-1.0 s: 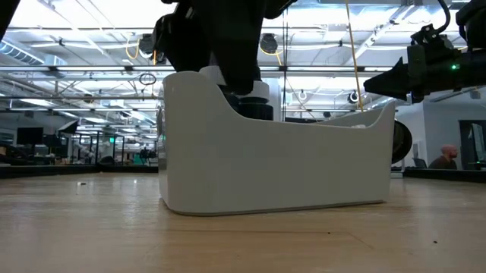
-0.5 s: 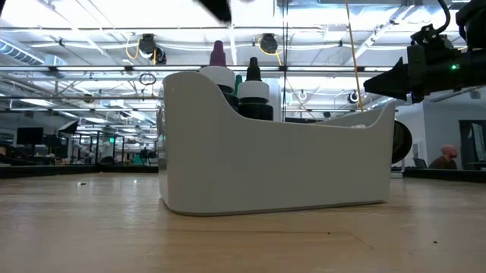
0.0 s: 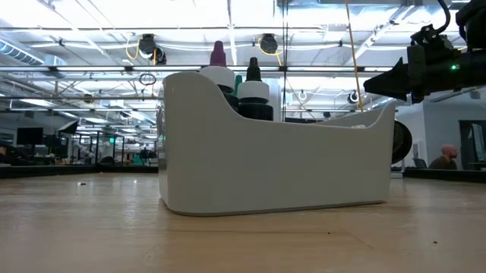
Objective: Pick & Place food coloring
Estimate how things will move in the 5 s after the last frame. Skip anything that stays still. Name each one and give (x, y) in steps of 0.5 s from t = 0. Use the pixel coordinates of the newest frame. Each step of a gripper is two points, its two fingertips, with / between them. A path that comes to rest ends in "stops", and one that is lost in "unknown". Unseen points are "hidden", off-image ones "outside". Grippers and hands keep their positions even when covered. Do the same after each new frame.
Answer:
robot's left gripper: outside (155, 57)/(150, 40) (119, 61)/(108, 46) (116, 79)/(104, 66) stops

